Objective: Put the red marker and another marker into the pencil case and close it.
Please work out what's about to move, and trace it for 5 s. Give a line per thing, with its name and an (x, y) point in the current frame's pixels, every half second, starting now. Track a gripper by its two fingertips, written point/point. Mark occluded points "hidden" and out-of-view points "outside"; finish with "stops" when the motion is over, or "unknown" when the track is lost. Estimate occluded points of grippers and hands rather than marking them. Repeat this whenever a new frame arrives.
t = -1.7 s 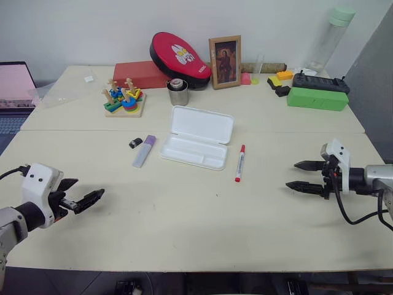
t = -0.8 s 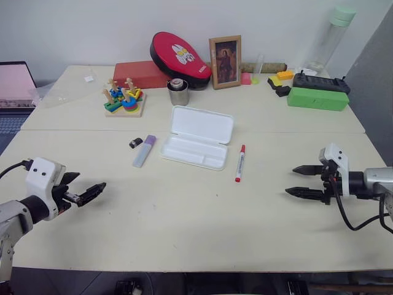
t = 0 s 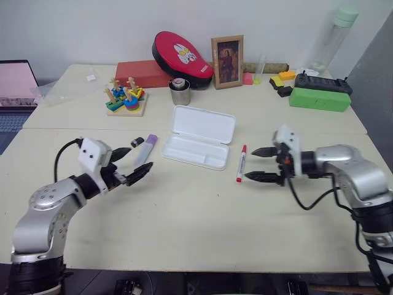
white plastic pencil case: (197, 138) (197, 138) (197, 138) (198, 138) (197, 142) (188, 162) stops
red and white marker: (240, 163) (240, 163) (240, 163) (240, 163) (240, 163) (240, 163) (240, 163) (240, 163) (240, 163) (245, 164) (253, 165)
left gripper: (131, 149)/(153, 163) (154, 148)/(174, 165) (177, 148)/(195, 167) (173, 148)/(191, 167) (168, 151)/(186, 169) (165, 161)/(183, 180) (165, 161)/(183, 179) (173, 161)/(190, 181) (185, 158)/(200, 182) (194, 155)/(207, 181) (196, 152)/(209, 179)
right gripper: (251, 153)/(244, 175) (229, 155)/(222, 176) (208, 157)/(200, 177) (207, 160)/(203, 171) (207, 167)/(205, 172) (205, 188)/(204, 192) (201, 190)/(201, 200) (223, 155)/(214, 174) (241, 153)/(228, 165) (250, 161)/(240, 165) (252, 163)/(247, 164)

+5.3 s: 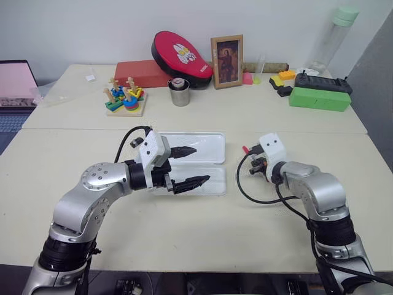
red and white marker: (256, 163) (236, 131) (200, 160) (188, 172) stops
purple highlighter: hidden (138, 153) (142, 152) (143, 151) (142, 151) (141, 151) (141, 151) (139, 126) (134, 66) (187, 165) (170, 190)
left gripper: (197, 150)/(210, 176) (164, 161)/(183, 181) (142, 166)/(165, 184) (130, 161)/(155, 176) (117, 156)/(143, 163) (126, 156)/(147, 160) (130, 159)/(144, 161) (129, 139)/(141, 141) (121, 85)/(138, 88) (168, 164)/(173, 178) (153, 184)/(155, 197)
right gripper: (255, 161)/(251, 163) (234, 127)/(230, 132) (199, 156)/(197, 163) (183, 158)/(183, 179) (193, 129)/(187, 157) (204, 118)/(196, 146) (205, 118)/(196, 145) (211, 114)/(202, 141) (227, 104)/(217, 132) (241, 136)/(235, 165) (238, 147)/(233, 177)

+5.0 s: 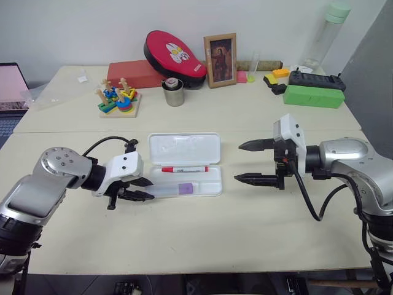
small black eraser: (131, 144) (131, 144) (131, 144) (131, 144) hidden (131, 144) (131, 144) (131, 144) (131, 141) (138, 134) (204, 163)
left gripper: (153, 184)/(155, 197) (155, 181)/(155, 195) (158, 181)/(158, 195) (161, 173)/(163, 192) (146, 154)/(156, 177) (100, 140)/(122, 153) (117, 142)/(136, 154) (125, 144)/(138, 152) (128, 143)/(132, 147) (134, 136)/(138, 140) (197, 162)/(200, 168)
right gripper: (238, 147)/(233, 177) (235, 152)/(230, 183) (233, 153)/(228, 183) (232, 154)/(227, 184) (227, 141)/(221, 171) (217, 110)/(207, 140) (220, 107)/(208, 137) (220, 108)/(208, 138) (221, 108)/(209, 138) (230, 114)/(220, 144) (262, 140)/(257, 173)

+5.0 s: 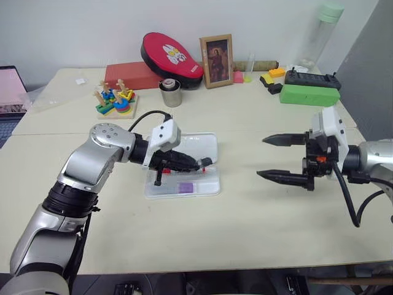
white plastic pencil case: (186, 165) (186, 165) (186, 165) (186, 165) (186, 165) (185, 165) (182, 168) (180, 170) (179, 175) (178, 181) (176, 188)
red and white marker: (187, 170) (187, 170) (187, 170) (187, 170) (187, 170) (186, 170) (183, 172) (180, 175) (181, 177) (181, 177) hidden
purple highlighter: (173, 189) (173, 189) (173, 189) (173, 189) (173, 189) (173, 189) (169, 191) (166, 193) (165, 194) (165, 195) hidden
small black eraser: (204, 163) (209, 179) (212, 185) (212, 189) (210, 189) (210, 190) (206, 193) (202, 197) (200, 201) (200, 202) hidden
left gripper: (197, 162)/(200, 168) (202, 178)/(204, 183) (207, 180)/(208, 188) (208, 170)/(210, 183) (190, 132)/(204, 149) (146, 136)/(168, 145) (140, 133)/(164, 143) (134, 131)/(161, 142) (139, 139)/(164, 152) (144, 156)/(166, 172) (136, 179)/(156, 198)
right gripper: (262, 140)/(257, 173) (254, 153)/(248, 184) (253, 155)/(246, 186) (250, 147)/(243, 177) (238, 117)/(227, 141) (217, 112)/(209, 121) (211, 123)/(206, 128) (204, 132)/(203, 135) (200, 144)/(198, 146) (201, 159)/(200, 161) (198, 186)/(197, 188)

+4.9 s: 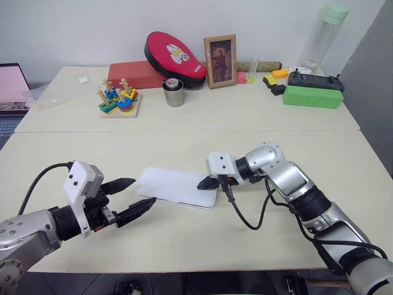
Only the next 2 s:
left gripper: (136, 180)/(156, 199) (135, 177)/(156, 195) (113, 168)/(136, 182) (84, 161)/(110, 172) (68, 155)/(95, 164)
right gripper: (198, 186)/(197, 188) (196, 186)/(194, 189) (211, 178)/(207, 183) (244, 157)/(235, 170) (265, 144)/(253, 163)

